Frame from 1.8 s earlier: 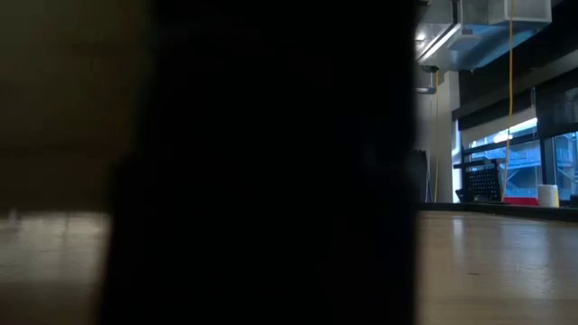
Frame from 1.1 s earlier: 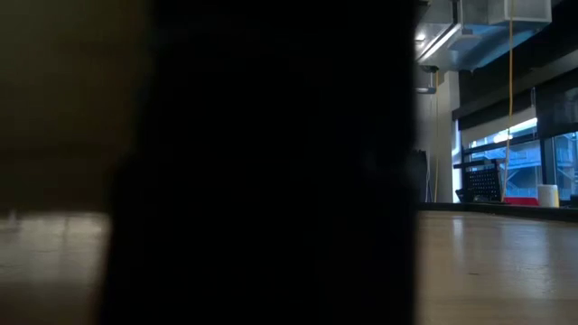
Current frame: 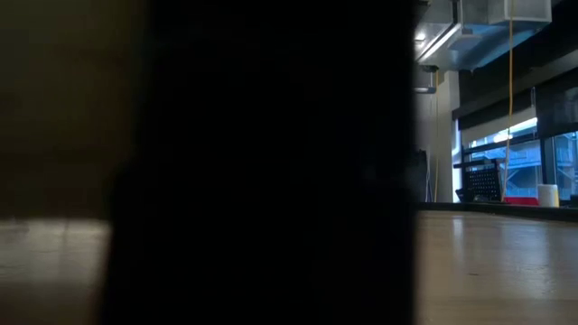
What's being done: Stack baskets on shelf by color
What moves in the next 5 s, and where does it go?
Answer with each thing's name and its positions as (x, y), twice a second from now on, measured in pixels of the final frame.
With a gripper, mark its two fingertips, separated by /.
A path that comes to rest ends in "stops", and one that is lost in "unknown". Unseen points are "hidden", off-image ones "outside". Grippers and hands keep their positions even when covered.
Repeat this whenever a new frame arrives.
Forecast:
black robot gripper: outside outside outside outside outside outside (510, 16)/(509, 21) (484, 43)/(484, 49) stops

